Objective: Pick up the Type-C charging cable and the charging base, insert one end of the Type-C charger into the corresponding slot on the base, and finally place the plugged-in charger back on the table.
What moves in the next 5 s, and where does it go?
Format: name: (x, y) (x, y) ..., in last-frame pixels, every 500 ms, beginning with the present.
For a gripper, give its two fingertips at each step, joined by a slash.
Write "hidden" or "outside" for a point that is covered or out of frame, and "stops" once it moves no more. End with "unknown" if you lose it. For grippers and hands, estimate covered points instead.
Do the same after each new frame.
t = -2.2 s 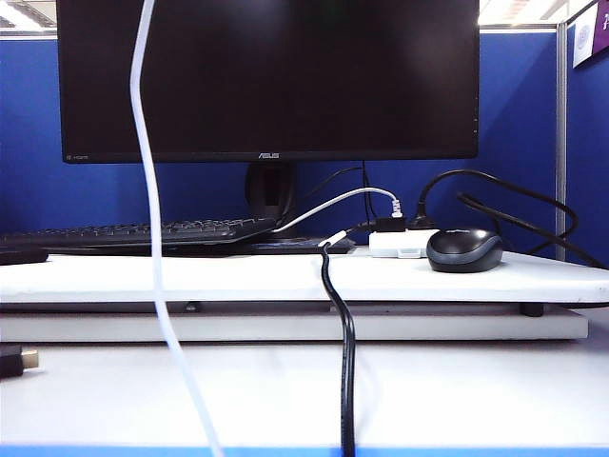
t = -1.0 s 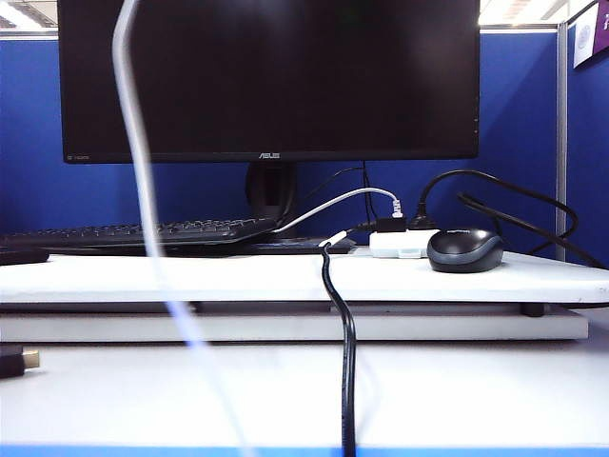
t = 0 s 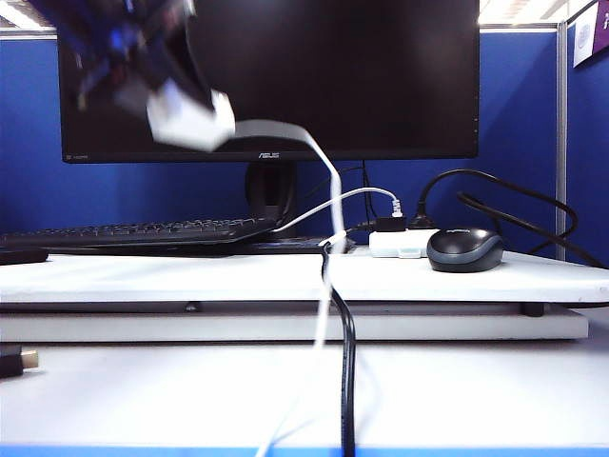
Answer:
white charging base: (191, 117) (207, 233) (210, 242) (208, 248) (207, 253) stops
white Type-C cable: (336, 248) (333, 311) stops
robot's left gripper: (191, 131)/(218, 111) (210, 254)/(239, 248) (211, 264)/(240, 261) (205, 274)/(246, 268) (203, 206)/(239, 197) (195, 137)/(212, 131) (160, 61)/(179, 54) (157, 65)/(176, 57) outside outside outside
robot's right gripper: outside outside outside outside outside outside (327, 179)/(391, 207) (225, 263)/(305, 297) (337, 193)/(342, 195) outside outside

